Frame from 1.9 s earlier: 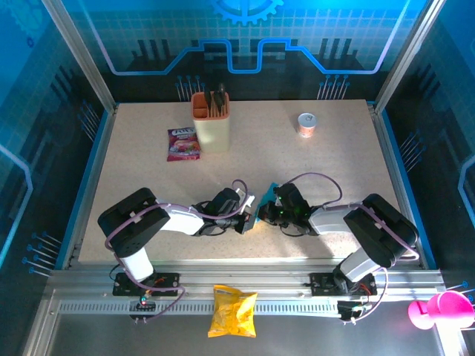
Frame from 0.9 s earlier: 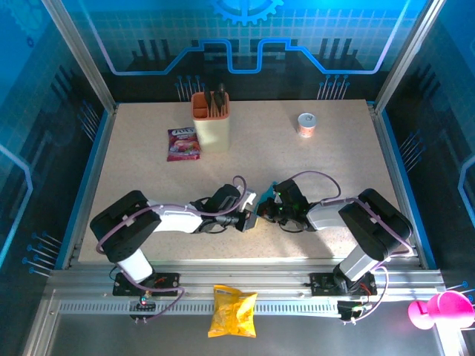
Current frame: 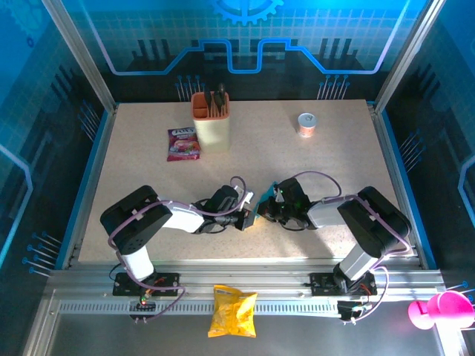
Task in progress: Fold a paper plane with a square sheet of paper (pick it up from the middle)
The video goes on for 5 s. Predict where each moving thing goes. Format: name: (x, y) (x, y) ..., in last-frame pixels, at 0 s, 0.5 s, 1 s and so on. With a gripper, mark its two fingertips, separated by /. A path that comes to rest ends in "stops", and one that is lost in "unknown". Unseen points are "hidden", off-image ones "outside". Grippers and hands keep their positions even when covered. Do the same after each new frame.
blue paper plane: (266, 200) (266, 197) (270, 191) (275, 185) (268, 190) (265, 194) (263, 197) (261, 199) (259, 202) (259, 204) (259, 206)
robot's left gripper: (254, 218)/(254, 218) (254, 218)/(254, 218) (254, 218)/(254, 218) (252, 220)/(252, 220) (259, 209)/(259, 209) (256, 210)/(256, 210) (256, 210)/(256, 210) (256, 210)/(256, 210) (247, 192)/(255, 193) (242, 191)/(248, 191) (251, 203)/(256, 203)
robot's right gripper: (258, 212)/(258, 212) (266, 201)/(266, 201) (277, 191)/(277, 191) (279, 185)/(279, 186) (267, 195)/(267, 195) (262, 200)/(262, 200) (271, 191)/(272, 192) (293, 180)/(294, 182) (287, 187)/(288, 188) (273, 205)/(273, 205) (269, 202)/(270, 202)

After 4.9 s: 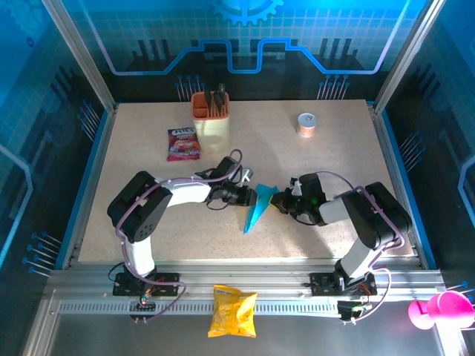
blue paper plane: (259, 205) (261, 206) (257, 202) (244, 197) (232, 202) stops
robot's left gripper: (250, 201)/(255, 201) (256, 209)/(260, 209) (260, 210)/(260, 210) (238, 193)/(238, 193) (227, 203)/(228, 204) (223, 205)/(233, 208) (223, 206)/(236, 210) (223, 202)/(236, 204) (219, 193)/(234, 194) (226, 190)/(240, 191) (209, 187)/(231, 187)
robot's right gripper: (269, 202)/(270, 202) (269, 202)/(269, 203) (269, 202)/(270, 202) (269, 202)/(269, 202) (263, 212)/(263, 212) (263, 213)/(264, 213) (264, 213)/(265, 213) (266, 214)/(266, 214) (267, 214)/(268, 214) (268, 214)/(269, 214) (270, 195)/(292, 200)

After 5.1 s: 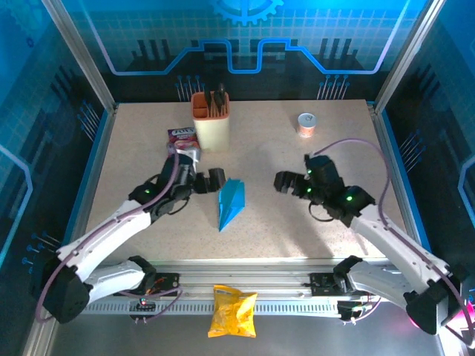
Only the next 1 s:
robot's left gripper: (196, 176)/(221, 174) (135, 160)/(162, 151) (142, 174)/(167, 169)
robot's right gripper: (279, 179)/(304, 184) (317, 168)/(345, 171) (308, 170)/(334, 168)

